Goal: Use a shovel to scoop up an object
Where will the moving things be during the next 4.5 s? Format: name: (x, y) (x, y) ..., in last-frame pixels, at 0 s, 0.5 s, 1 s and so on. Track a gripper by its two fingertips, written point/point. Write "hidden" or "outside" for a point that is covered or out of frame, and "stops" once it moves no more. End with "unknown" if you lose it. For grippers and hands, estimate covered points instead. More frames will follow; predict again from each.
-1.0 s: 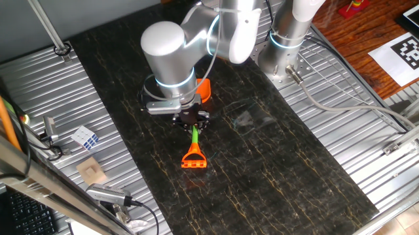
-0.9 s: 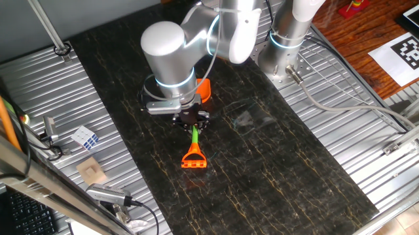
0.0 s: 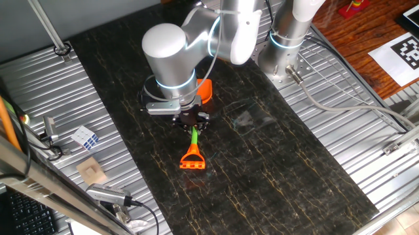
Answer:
orange and green toy shovel: (196, 121) (196, 121) (200, 120) (208, 119) (212, 122) (213, 127) (213, 128) stops
gripper: (198, 133)/(194, 134) (198, 133)/(194, 133) (204, 131)/(200, 131) (211, 131)/(207, 131) (214, 135)/(210, 135) (214, 140)/(210, 140) (214, 140)/(210, 140) (215, 141)/(206, 141) (210, 143)/(199, 141) (201, 144)/(201, 144)

